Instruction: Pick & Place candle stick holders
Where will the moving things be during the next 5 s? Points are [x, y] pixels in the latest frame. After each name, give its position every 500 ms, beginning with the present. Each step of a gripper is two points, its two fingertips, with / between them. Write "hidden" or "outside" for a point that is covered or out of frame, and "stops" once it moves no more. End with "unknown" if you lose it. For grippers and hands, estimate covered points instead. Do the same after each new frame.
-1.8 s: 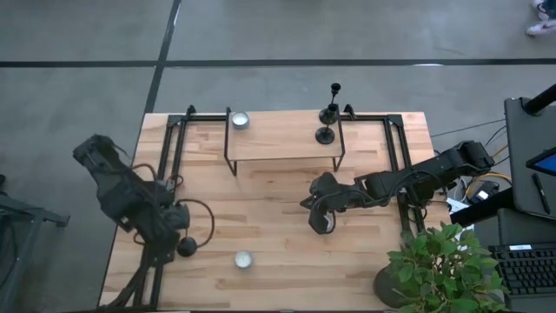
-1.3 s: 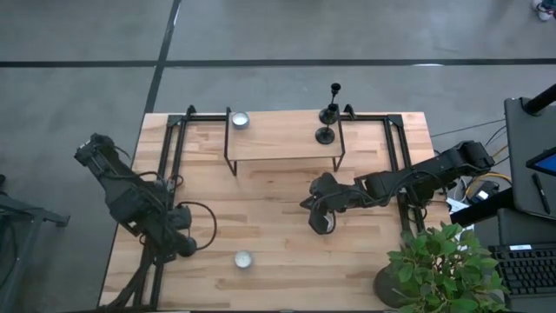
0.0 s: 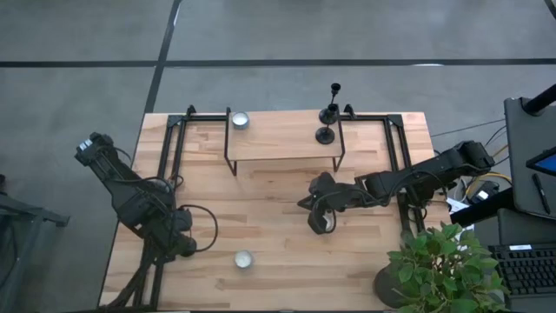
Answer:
black candlestick holder: [177, 239] [199, 241] [225, 223] [249, 213] [259, 211] [260, 212] [261, 206] [271, 176] [292, 146] [315, 140] [328, 138]
robot's left gripper: [168, 235]/[169, 244] [186, 234]/[187, 242] [208, 211]/[210, 219] [234, 200]/[236, 208] [244, 196]/[244, 204] [246, 198]/[247, 206] [247, 191]/[248, 204] [246, 167]/[250, 185] [238, 141]/[244, 161] stops
robot's right gripper: [298, 204]/[298, 204] [289, 204]/[289, 204] [281, 203]/[283, 195] [253, 214]/[255, 203] [252, 214]/[253, 206] [253, 209]/[253, 208] [253, 204]/[253, 204] [267, 167]/[267, 167] [292, 137]/[292, 137] [314, 128]/[315, 128] [330, 128]/[330, 128]

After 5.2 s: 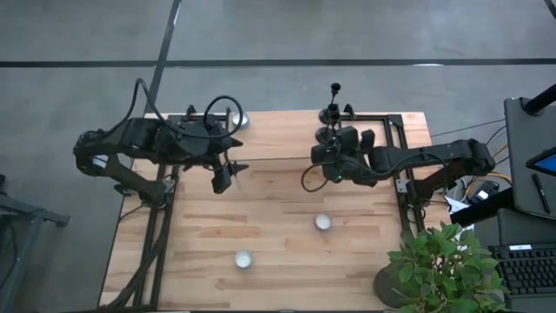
black candlestick holder: [330, 137] [332, 137] [334, 137] [334, 136] [330, 137] [325, 136] [321, 135] [317, 135] stops
robot's right gripper: [330, 130]/[331, 130] [333, 130]/[333, 130] [335, 129]/[336, 129] [335, 129]/[336, 129] [334, 129]/[335, 129] [325, 128]/[325, 128] [319, 126]/[320, 126] [317, 128]/[317, 128] [312, 132]/[318, 130] [302, 158]/[307, 153] [327, 215]/[331, 213]

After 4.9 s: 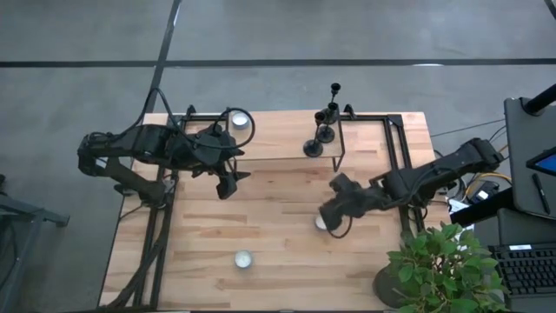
white tealight candle: [323, 223] hidden hidden hidden [323, 223] [323, 223] hidden [303, 210] hidden hidden hidden
robot's left gripper: [244, 153]/[250, 173] [245, 158]/[252, 177] [243, 170]/[250, 187] [247, 173]/[254, 190] [248, 173]/[255, 190] [248, 173]/[255, 190] [248, 173]/[255, 190] [248, 173]/[254, 190] [245, 173]/[251, 190] [241, 174]/[247, 191] [234, 168]/[242, 185]
robot's right gripper: [318, 209]/[322, 206] [331, 223]/[335, 222] [326, 224]/[329, 223] [330, 220]/[333, 220] [333, 218]/[336, 218] [330, 220]/[333, 219] [330, 220]/[331, 220] [318, 216]/[318, 216] [300, 187]/[300, 187] [281, 168]/[281, 168] [280, 165]/[280, 165]

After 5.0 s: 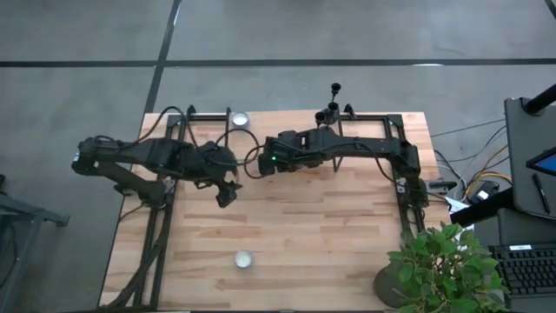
robot's left gripper: [234, 168]/[242, 185] [230, 158]/[238, 175] [229, 156]/[237, 172] [229, 157]/[237, 173] [229, 157]/[237, 173] [229, 157]/[237, 173] [231, 154]/[237, 172] [246, 166]/[245, 187] [260, 158]/[258, 172] [271, 147]/[268, 158] [272, 148]/[269, 158]
robot's right gripper: [280, 165]/[280, 165] [282, 156]/[282, 156] [284, 151]/[284, 151] [283, 149]/[283, 149] [282, 149]/[282, 149] [281, 145]/[285, 148] [270, 149]/[277, 149] [281, 169]/[281, 169] [295, 188]/[295, 188] [306, 197]/[306, 197] [306, 196]/[306, 196]

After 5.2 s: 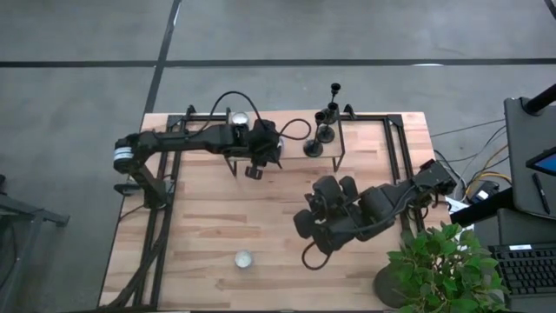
robot's left gripper: [272, 146]/[270, 154] [271, 150]/[271, 150] [264, 149]/[264, 149] [259, 145]/[259, 146] [266, 146]/[265, 151] [264, 149]/[264, 152] [264, 150]/[263, 151] [255, 145]/[255, 145] [241, 143]/[241, 143] [239, 138]/[239, 139] [237, 137]/[238, 142]

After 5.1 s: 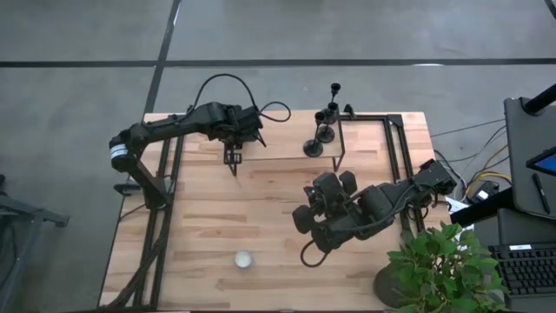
robot's left gripper: [237, 135]/[237, 140] [232, 134]/[233, 138] [232, 146]/[234, 151] [237, 152]/[237, 156] [246, 168]/[246, 172] [253, 183]/[254, 188] [249, 198]/[250, 202] [242, 222]/[242, 227] [247, 234]/[247, 239] [242, 243]/[241, 248] [243, 247]/[243, 252]
robot's right gripper: [305, 189]/[305, 189] [305, 188]/[305, 188] [306, 182]/[306, 182] [284, 185]/[284, 185] [321, 173]/[321, 173] [332, 183]/[332, 183] [347, 179]/[347, 179] [352, 181]/[352, 181] stops

